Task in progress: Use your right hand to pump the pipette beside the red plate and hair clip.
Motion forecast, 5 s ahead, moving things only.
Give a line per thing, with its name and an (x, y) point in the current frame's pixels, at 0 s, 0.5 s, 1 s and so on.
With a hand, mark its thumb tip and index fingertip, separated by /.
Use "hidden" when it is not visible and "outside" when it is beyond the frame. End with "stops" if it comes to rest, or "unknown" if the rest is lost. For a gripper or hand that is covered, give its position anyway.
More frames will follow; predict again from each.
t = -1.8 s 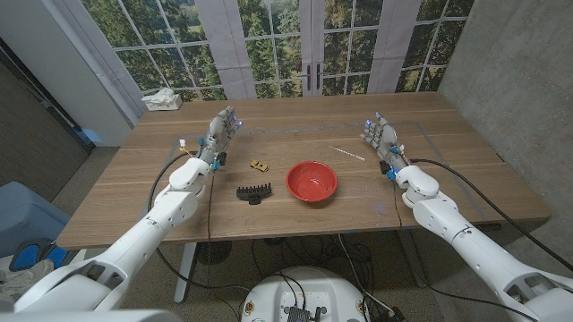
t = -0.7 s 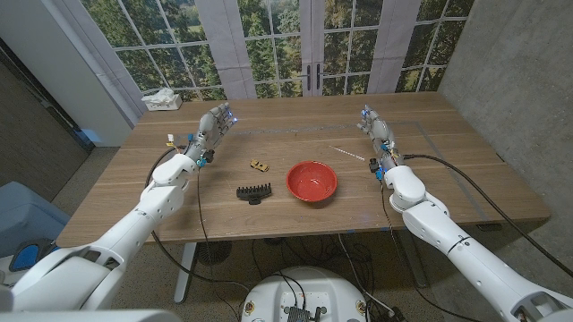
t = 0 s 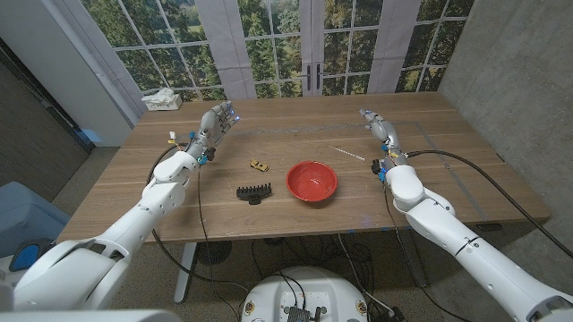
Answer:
right robot hand: (366, 121)/(361, 111) (365, 121)/(367, 115) (364, 123)/(372, 117) (364, 126)/(373, 118) (363, 129)/(372, 120) (361, 132)/(370, 124) (359, 138)/(368, 129) (356, 141)/(366, 133) (353, 145)/(363, 137) (352, 148)/(361, 141) (352, 152)/(361, 145)

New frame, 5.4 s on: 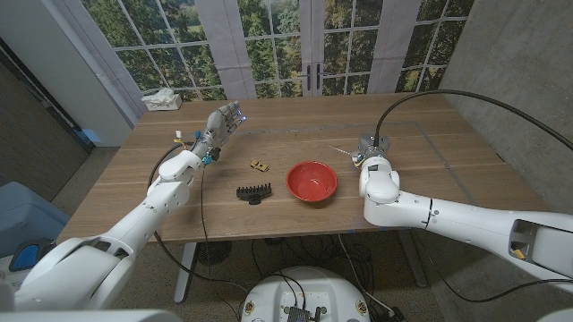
clear plastic pipette: (347, 153) (347, 153) (347, 153) (346, 152) (350, 153) (355, 153) (353, 152) (349, 142) (345, 135) (340, 130) (334, 123)
left robot hand: (227, 107)/(237, 102) (227, 108)/(238, 103) (227, 108)/(238, 103) (227, 108)/(238, 103) (227, 108)/(237, 103) (227, 108)/(238, 103) (229, 108)/(240, 103) (234, 110)/(245, 104) (240, 112)/(251, 105) (246, 113)/(259, 105) (253, 115)/(269, 107)
right robot hand: (353, 155)/(360, 148) (354, 156)/(360, 151) (356, 158)/(361, 153) (358, 159)/(361, 154) (359, 159)/(362, 155) (360, 159)/(363, 155) (359, 159)/(362, 155) (357, 150)/(360, 147) (354, 145)/(357, 141) (351, 140)/(353, 135) (345, 134)/(347, 129)

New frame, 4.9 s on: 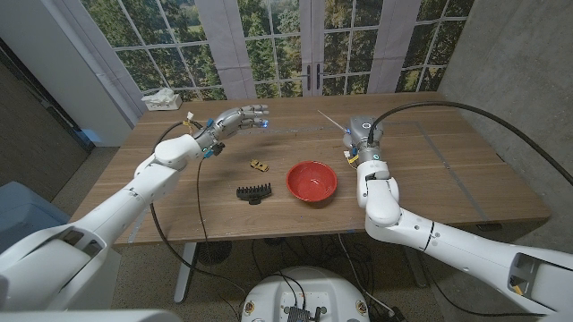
clear plastic pipette: (336, 124) (328, 117) (321, 115) (316, 114) (309, 112) (303, 110) (296, 110) stops
left robot hand: (252, 115)/(268, 106) (259, 115)/(275, 108) (266, 114)/(283, 107) (271, 113)/(288, 106) (277, 113)/(293, 106) (282, 113)/(298, 106) (286, 112)/(302, 106) (286, 111)/(303, 106) (289, 110)/(303, 107) (292, 109)/(303, 107) (293, 107)/(301, 106)
right robot hand: (346, 135)/(348, 131) (340, 128)/(341, 123) (335, 127)/(336, 123) (330, 125)/(331, 120) (324, 123)/(325, 118) (318, 121)/(318, 116) (312, 120)/(312, 115) (309, 121)/(308, 116) (308, 122)/(309, 118) (308, 124)/(309, 117) (309, 124)/(310, 111)

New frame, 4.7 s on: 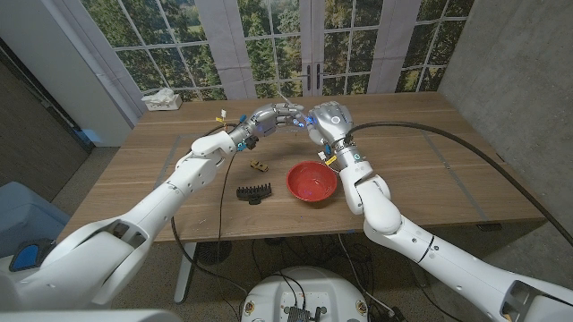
clear plastic pipette: (296, 109) (295, 107) (292, 106) (290, 105) (289, 103) (289, 102) (288, 100) (288, 99) (290, 98) (295, 100) (299, 102)
left robot hand: (294, 108)/(303, 107) (292, 106)/(300, 105) (291, 106)/(298, 103) (290, 106)/(296, 102) (288, 104)/(295, 99) (288, 103)/(294, 98) (288, 101)/(293, 95) (288, 99)/(292, 94) (291, 99)/(295, 93) (295, 100)/(299, 94) (299, 102)/(303, 97)
right robot hand: (308, 124)/(309, 116) (310, 124)/(311, 107) (313, 124)/(318, 110) (316, 123)/(326, 112) (316, 120)/(323, 114) (315, 115)/(320, 113) (316, 111)/(320, 110) stops

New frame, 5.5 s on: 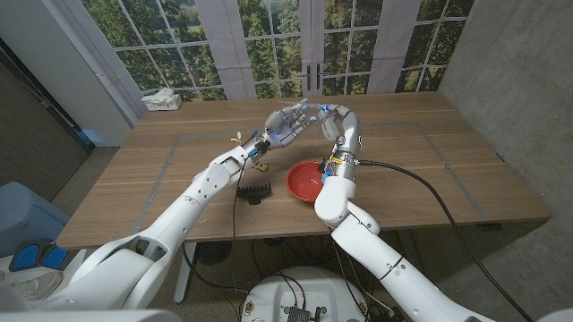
clear plastic pipette: (303, 105) (303, 105) (303, 105) (304, 105) (304, 104) (307, 101) (311, 100) (315, 100) (319, 100) (322, 103) (323, 108)
left robot hand: (302, 105)/(306, 100) (302, 105)/(306, 100) (302, 105)/(307, 101) (302, 106)/(307, 101) (301, 106)/(308, 101) (299, 106)/(310, 100) (289, 105)/(304, 98) (276, 103)/(292, 96) (263, 101)/(280, 94) (249, 99)/(267, 91) (238, 98)/(258, 89)
right robot hand: (321, 111)/(323, 106) (319, 110)/(320, 105) (318, 109)/(317, 103) (316, 107)/(314, 102) (319, 105)/(317, 100) (325, 103)/(323, 98) (331, 102)/(328, 98) (336, 101)/(334, 98) (342, 101)/(339, 98) (345, 103)/(343, 100) (346, 107)/(344, 104)

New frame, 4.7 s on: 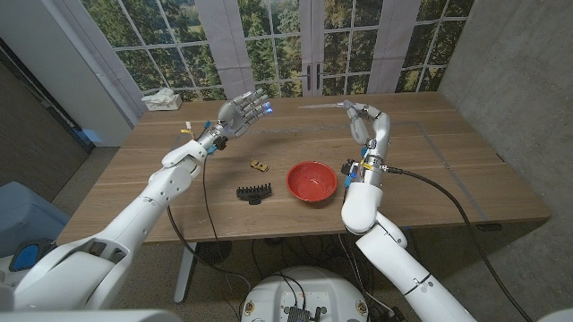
clear plastic pipette: (323, 106) (323, 109) (324, 112) (324, 115) (321, 119) (318, 124) (315, 127) (312, 131) (312, 133) stops
right robot hand: (346, 105)/(344, 102) (346, 108)/(344, 105) (347, 109)/(345, 105) (348, 111)/(345, 107) (344, 114)/(341, 109) (340, 117)/(337, 112) (336, 120)/(332, 114) (331, 122)/(328, 117) stops

